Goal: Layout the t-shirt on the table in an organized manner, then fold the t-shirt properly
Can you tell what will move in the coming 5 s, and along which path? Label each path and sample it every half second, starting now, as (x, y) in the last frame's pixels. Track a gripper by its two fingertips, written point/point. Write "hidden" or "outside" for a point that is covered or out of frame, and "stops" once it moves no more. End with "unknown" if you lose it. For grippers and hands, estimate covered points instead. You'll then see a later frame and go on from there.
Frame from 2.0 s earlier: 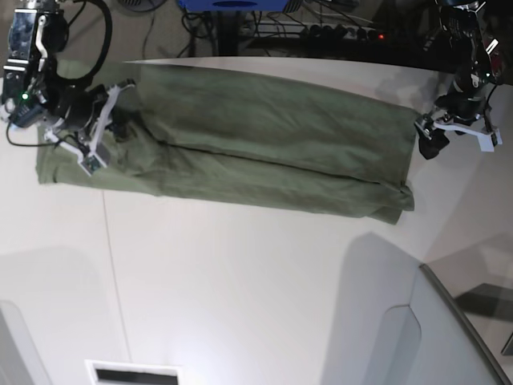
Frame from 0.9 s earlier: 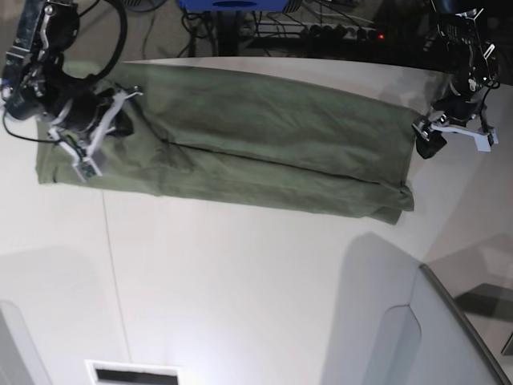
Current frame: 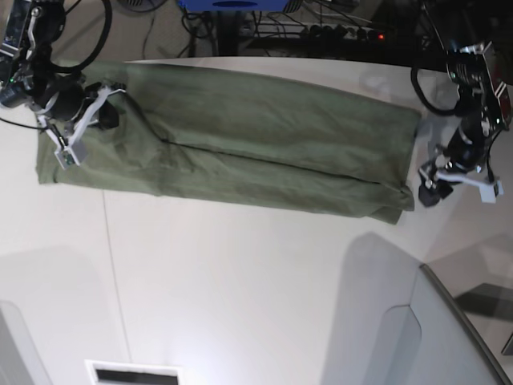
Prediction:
green t-shirt: (224, 139) (224, 139) (236, 139) (251, 139) (243, 135) (231, 135) (223, 135) (220, 135) stops
robot's left gripper: (451, 182)/(427, 200) (407, 188)/(380, 200) (396, 181)/(394, 182) (436, 167)/(434, 168) (384, 157)/(381, 157) (310, 157)/(307, 157) (275, 156)/(272, 155) (273, 173)/(270, 172) (253, 173)/(250, 172) (252, 168)/(249, 167) (237, 170)/(206, 156)

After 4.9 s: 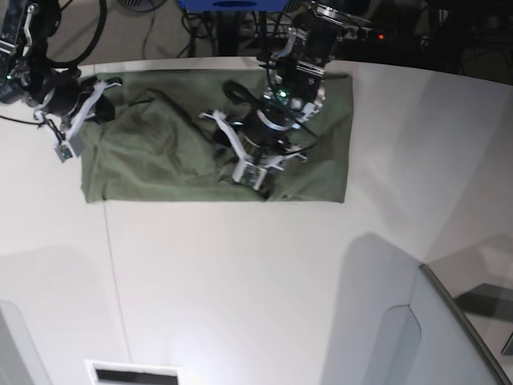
robot's left gripper: (245, 170)/(220, 160) (220, 182)/(187, 165) (308, 155)/(308, 155) (290, 120)/(290, 120) (208, 106)/(208, 106) (296, 121)/(296, 121) (308, 115)/(308, 115) (303, 182)/(303, 182) (412, 169)/(412, 169) (448, 116)/(448, 116) (396, 131)/(396, 131)
robot's right gripper: (118, 122)/(117, 122) (118, 122)/(117, 123) (122, 116)/(121, 116) (121, 124)/(120, 124) (121, 124)/(120, 124) (121, 123)/(120, 123) (122, 123)/(121, 123) (121, 123)/(120, 123) (99, 153)/(83, 155) (100, 153)/(71, 144) (136, 155)/(106, 148)

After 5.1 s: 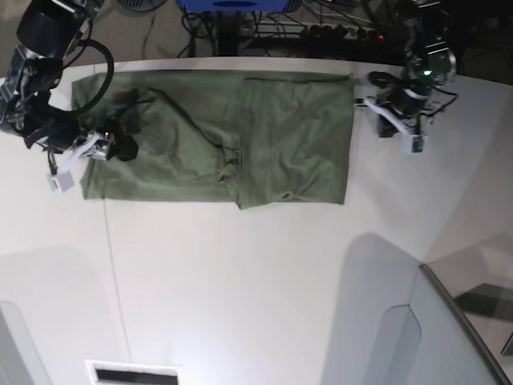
green t-shirt: (216, 136) (212, 136) (201, 137) (204, 141) (244, 144) (252, 145) (253, 144) (255, 144) (260, 144) stops
robot's left gripper: (381, 134)/(381, 134) (342, 148)/(342, 148) (307, 148)/(307, 148) (296, 155)/(296, 155) (302, 155)/(302, 155) (315, 152)/(315, 152) (428, 131)/(428, 131) (477, 91)/(477, 91) stops
robot's right gripper: (137, 154)/(107, 148) (129, 144)/(118, 142) (112, 155)/(110, 155) (153, 169)/(150, 170) (246, 179)/(244, 180) (270, 167)/(267, 167) (270, 162)/(267, 162) (285, 165)/(282, 165) (293, 158)/(280, 159) (343, 151)/(326, 156) (259, 176)/(258, 176)

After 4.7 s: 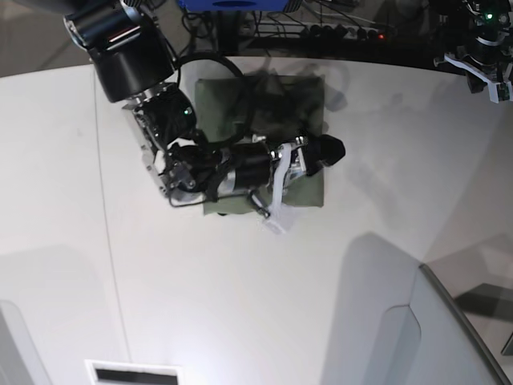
robot's left gripper: (476, 89)/(476, 89) (476, 98)/(476, 98) (476, 95)/(476, 95) (476, 95)/(476, 95) (476, 93)/(476, 93) (477, 90)/(477, 90) (476, 93)/(476, 93) (476, 94)/(476, 94) (484, 111)/(484, 111) (487, 112)/(487, 112) (471, 149)/(471, 149)
robot's right gripper: (344, 155)/(326, 164) (261, 180)/(261, 180) (250, 167)/(250, 167) (269, 179)/(269, 179) (310, 218)/(310, 218) (253, 175)/(253, 175) (244, 151)/(244, 151) (287, 131)/(287, 132) (328, 128)/(327, 128) (279, 123)/(279, 123) (293, 109)/(293, 109)

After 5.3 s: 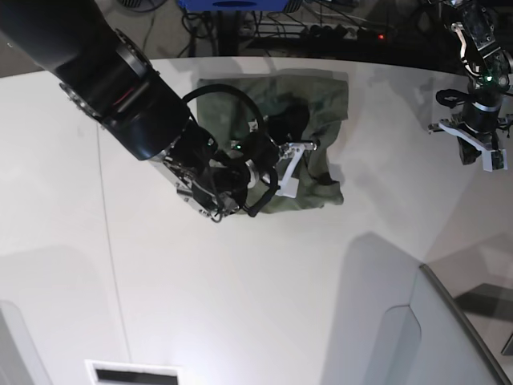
green t-shirt: (269, 142) (269, 142) (269, 141) (269, 141) (269, 141) (269, 141) (269, 141) (264, 144) (267, 143) (272, 132) (236, 137)
robot's left gripper: (468, 161)/(468, 161) (418, 141)/(418, 141) (335, 186)/(335, 186) (351, 200)/(351, 200) (392, 164)/(392, 164) (393, 155)/(369, 158) (347, 155)/(318, 159) (312, 159)/(284, 160) (301, 163)/(297, 162) (297, 166)/(295, 162) (243, 179)/(241, 175)
robot's right gripper: (306, 117)/(306, 117) (299, 193)/(299, 193) (239, 149)/(238, 149) (202, 127)/(201, 127) (200, 126)/(199, 126) (199, 127)/(199, 127) (199, 122)/(199, 122) (187, 137)/(187, 137) (150, 149)/(150, 149) (148, 154)/(148, 153) (99, 166)/(98, 166)

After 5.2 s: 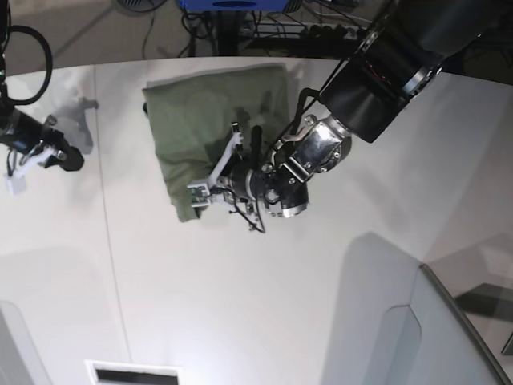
green t-shirt: (222, 139) (220, 141) (215, 147) (215, 151) stops
robot's left gripper: (221, 173)/(220, 169) (216, 178)/(215, 174) (205, 178)/(205, 173) (205, 183)/(205, 179) (207, 233)/(206, 187) (216, 255)/(214, 239) (262, 124)/(262, 124) (265, 144)/(265, 144) (372, 22)/(372, 22) outside (298, 2)/(298, 2)
robot's right gripper: (83, 169)/(83, 168) (85, 159)/(85, 159) (82, 152)/(82, 152) (82, 157)/(81, 157) (82, 157)/(81, 157) (95, 164)/(95, 164) (154, 150)/(153, 150) (161, 145)/(161, 145) (62, 32)/(62, 32) outside outside

